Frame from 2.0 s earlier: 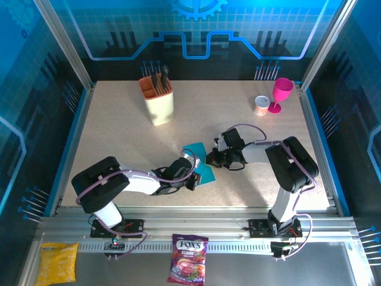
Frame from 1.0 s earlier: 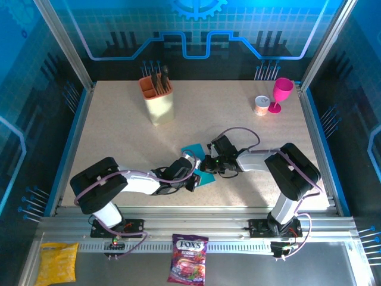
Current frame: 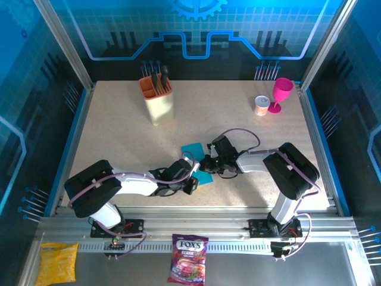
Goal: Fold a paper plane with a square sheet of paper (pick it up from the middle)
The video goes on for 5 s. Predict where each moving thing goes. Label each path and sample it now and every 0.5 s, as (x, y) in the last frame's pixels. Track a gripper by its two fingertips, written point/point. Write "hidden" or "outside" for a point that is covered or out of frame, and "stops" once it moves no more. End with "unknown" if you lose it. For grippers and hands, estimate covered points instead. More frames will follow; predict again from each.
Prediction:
robot's left gripper: (197, 183)/(197, 183) (194, 187)/(194, 187) (186, 182)/(186, 182) (193, 170)/(193, 170) (195, 170)/(195, 170) (202, 162)/(202, 163) (199, 166)/(199, 166) (199, 168)/(199, 168) (200, 168)/(200, 168) (197, 162)/(198, 162) (198, 165)/(198, 165)
robot's right gripper: (200, 169)/(200, 169) (200, 169)/(200, 169) (200, 169)/(200, 169) (199, 169)/(200, 169) (207, 163)/(210, 164) (214, 169)/(220, 171) (212, 172)/(218, 174) (213, 173)/(213, 173) (205, 166)/(205, 166) stops

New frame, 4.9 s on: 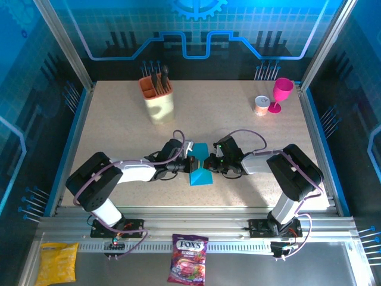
teal folded paper: (200, 164) (200, 164) (201, 165) (202, 166) (203, 167) (203, 167) (203, 167) (206, 167) (208, 167) (210, 167) (212, 167)
robot's left gripper: (198, 164)/(199, 164) (196, 169)/(196, 169) (197, 170)/(197, 170) (198, 170)/(198, 170) (198, 170)/(198, 170) (198, 170)/(198, 170) (197, 163)/(198, 163) (199, 160)/(199, 160) (203, 151)/(203, 151) (202, 139)/(202, 139) (199, 144)/(199, 144)
robot's right gripper: (204, 167)/(204, 167) (205, 167)/(206, 167) (202, 171)/(203, 171) (194, 184)/(194, 184) (193, 184)/(193, 184) (191, 185)/(191, 185) (192, 185)/(193, 185) (194, 184)/(194, 184) (195, 183)/(195, 183) (194, 183)/(195, 183) (203, 187)/(204, 187)

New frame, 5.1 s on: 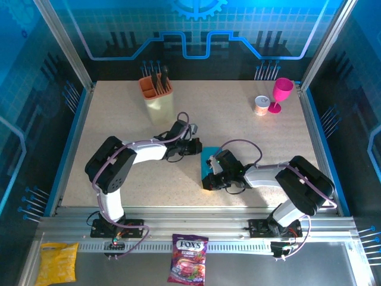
robot's left gripper: (201, 148)/(201, 148) (206, 153)/(206, 153) (204, 148)/(204, 147) (195, 136)/(195, 136) (194, 141)/(194, 141) (211, 161)/(211, 161) (211, 170)/(211, 170) (207, 171)/(207, 171) stops
robot's right gripper: (203, 187)/(204, 187) (203, 187)/(204, 187) (203, 188)/(203, 188) (203, 188)/(203, 188) (199, 176)/(199, 176) (228, 169)/(231, 170) (225, 178)/(230, 180) (220, 181)/(225, 183) (219, 180)/(224, 182) (218, 179)/(222, 182) (217, 179)/(221, 181)

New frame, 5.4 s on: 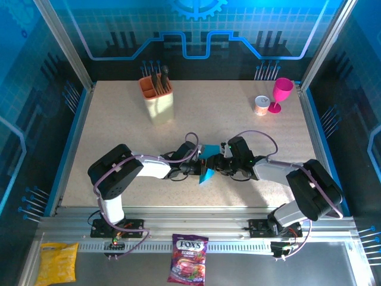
teal folded paper: (209, 163) (210, 164) (210, 164) (209, 163) (225, 150) (218, 159) (210, 168) (209, 170) (207, 168) stops
robot's left gripper: (206, 168)/(206, 168) (206, 168)/(206, 168) (206, 168)/(206, 168) (203, 169)/(204, 169) (184, 157)/(185, 157) (172, 156)/(173, 156) (163, 155)/(164, 155) (175, 155)/(178, 153) (197, 154)/(200, 153) (196, 160)/(200, 159) (194, 174)/(202, 172)
robot's right gripper: (206, 165)/(212, 168) (211, 163)/(218, 167) (211, 165)/(217, 168) (212, 165)/(212, 165) (225, 149)/(225, 149) (223, 161)/(223, 161) (194, 172)/(206, 170) (218, 167)/(219, 167) (212, 170)/(212, 170) stops

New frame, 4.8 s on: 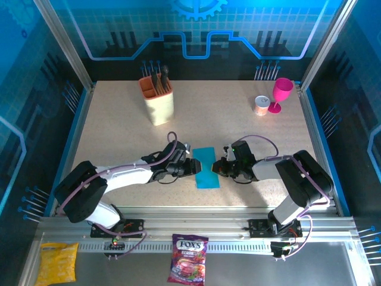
robot's left gripper: (193, 170)/(200, 168) (194, 178)/(203, 176) (194, 182)/(203, 179) (195, 182)/(203, 180) (198, 179)/(205, 177) (197, 180)/(203, 178) (196, 177)/(201, 175) (196, 174)/(199, 173) (200, 171)/(200, 171) (198, 173)/(198, 173) (197, 172)/(197, 172)
robot's right gripper: (212, 170)/(212, 170) (212, 170)/(212, 170) (211, 170)/(212, 170) (211, 170)/(211, 170) (211, 170)/(211, 170) (211, 170)/(211, 170) (211, 170)/(211, 170) (211, 170)/(211, 170) (211, 170)/(211, 170) (201, 177)/(208, 176) (196, 189)/(206, 184)

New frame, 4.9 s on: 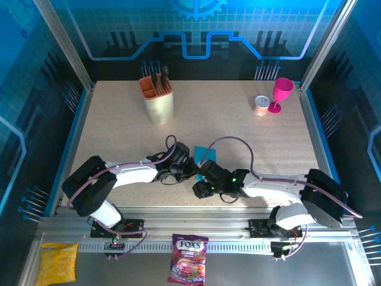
robot's left gripper: (197, 172)/(197, 172) (197, 172)/(197, 172) (192, 171)/(195, 169) (196, 152)/(198, 151) (203, 156)/(203, 156) (201, 159)/(202, 159) stops
robot's right gripper: (197, 189)/(206, 184) (196, 181)/(201, 179) (200, 179)/(201, 179) (201, 184)/(201, 184) (199, 184)/(200, 184) (201, 175)/(201, 175) (206, 171)/(206, 170) stops

